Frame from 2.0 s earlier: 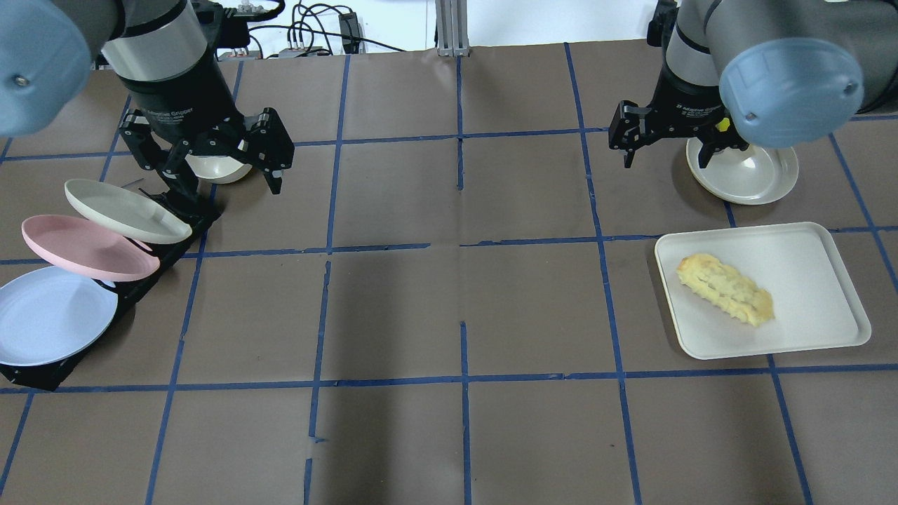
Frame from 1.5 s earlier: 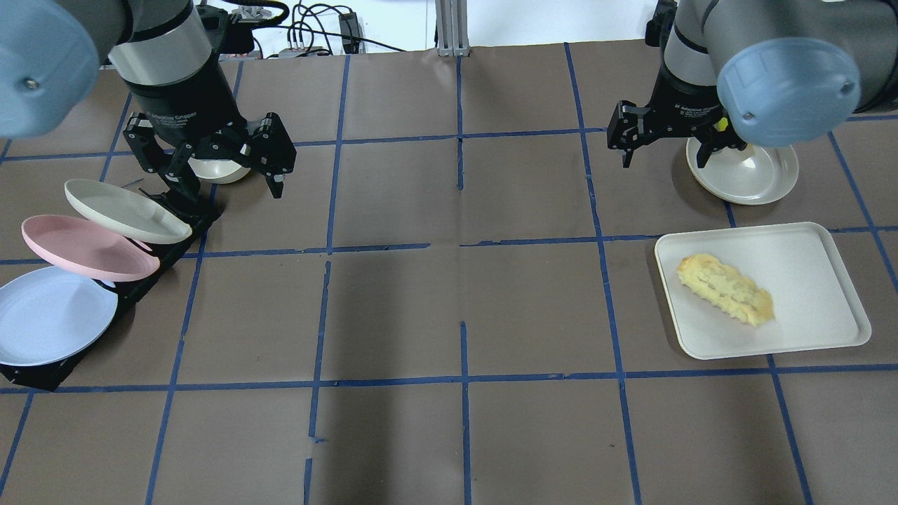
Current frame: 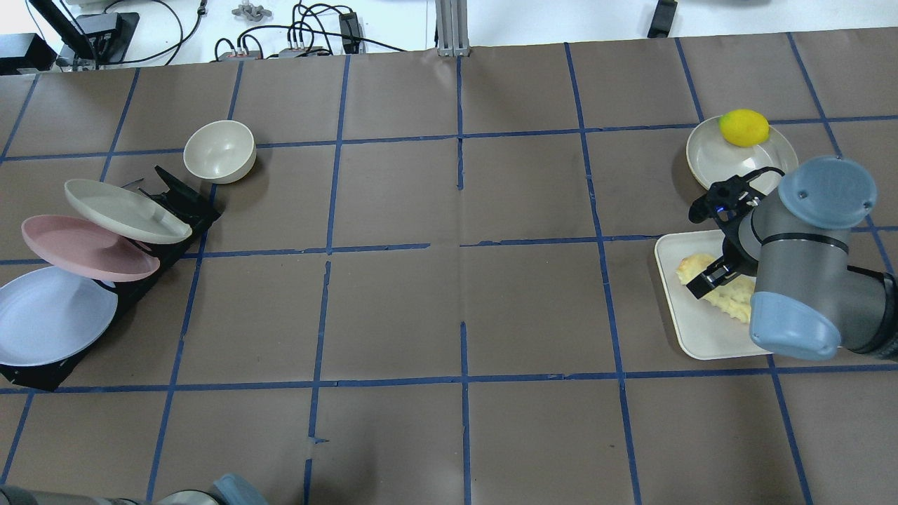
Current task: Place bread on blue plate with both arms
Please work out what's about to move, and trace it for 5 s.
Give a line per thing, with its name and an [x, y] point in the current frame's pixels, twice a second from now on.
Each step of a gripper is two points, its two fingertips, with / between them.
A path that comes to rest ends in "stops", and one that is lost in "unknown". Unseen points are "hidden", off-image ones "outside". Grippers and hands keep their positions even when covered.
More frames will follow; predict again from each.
long yellow bread: [725, 288] [725, 288] [725, 288] [725, 288] [727, 289] [734, 263] [742, 235] [720, 194] [677, 156] [643, 169] [648, 178]
blue plate: [49, 316] [49, 316] [49, 316] [49, 316] [50, 318] [33, 318] [14, 317] [28, 285] [158, 251] [350, 243] [413, 228]
robot's left gripper: outside outside outside outside/[17, 300] [16, 302]/[22, 301] outside outside outside [121, 229]/[126, 228] [295, 235]/[300, 234] [389, 228]/[393, 226]
robot's right gripper: [698, 283]/[743, 254] [704, 308]/[750, 283] [707, 307]/[750, 278] [709, 300]/[749, 268] [700, 291]/[736, 259] [710, 277]/[725, 264] [730, 223]/[735, 220] [709, 180]/[716, 178] [658, 131]/[665, 130] [633, 147]/[640, 146] [641, 157]/[648, 156]

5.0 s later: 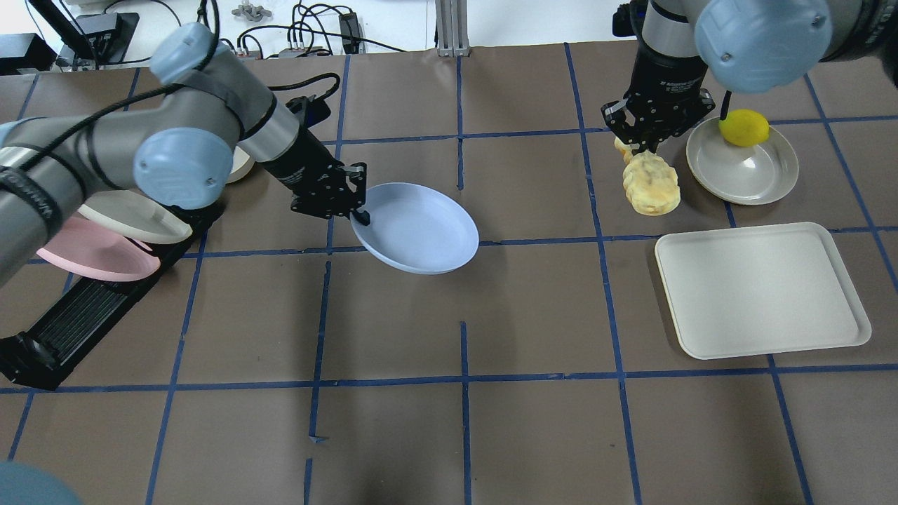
long yellow bread: [648, 178] [662, 180] [650, 181] [556, 190] [477, 200] [456, 211] [450, 205] stops
blue plate: [415, 227] [453, 230] stops
robot's left gripper: [391, 228]/[395, 226] [409, 226]/[416, 223] [359, 203]/[396, 183] [267, 210]/[324, 193] [202, 198]/[273, 187] [196, 183]/[271, 180] [198, 183]/[273, 180] [196, 182]/[270, 180] [193, 177]/[268, 176] [194, 177]/[268, 176] [196, 170]/[269, 169]
robot's right gripper: [641, 157]/[648, 156] [651, 159]/[658, 158] [636, 155]/[643, 155] [530, 160]/[536, 160] [474, 184]/[479, 184] [455, 188]/[472, 189] [444, 169]/[493, 170] [473, 156]/[523, 150] [577, 152]/[632, 140] [651, 120]/[715, 111] [673, 110]/[740, 104]

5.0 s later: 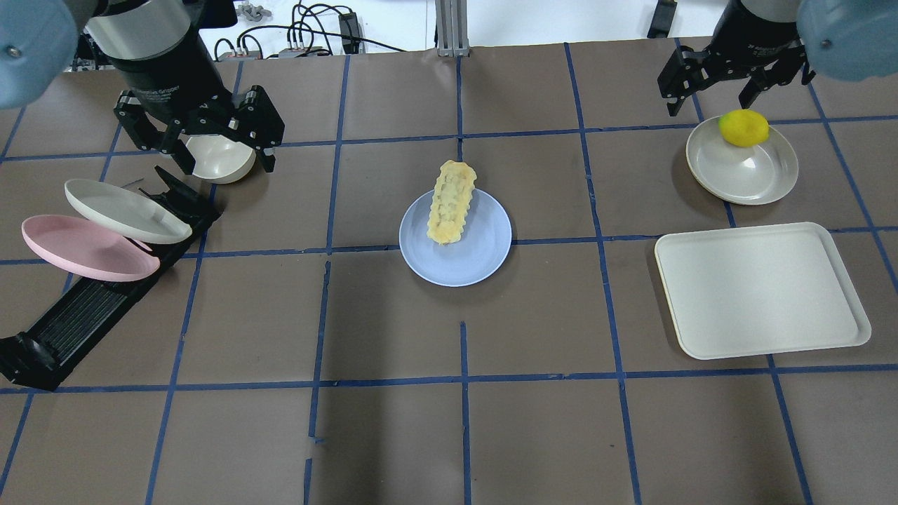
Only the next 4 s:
robot's right gripper: [673, 110]/[740, 104] [667, 113]/[732, 108] [660, 114]/[725, 110] [659, 115]/[724, 110] [658, 115]/[723, 111] [658, 116]/[722, 112] [657, 118]/[721, 113] [655, 128]/[718, 123] [655, 128]/[718, 124]

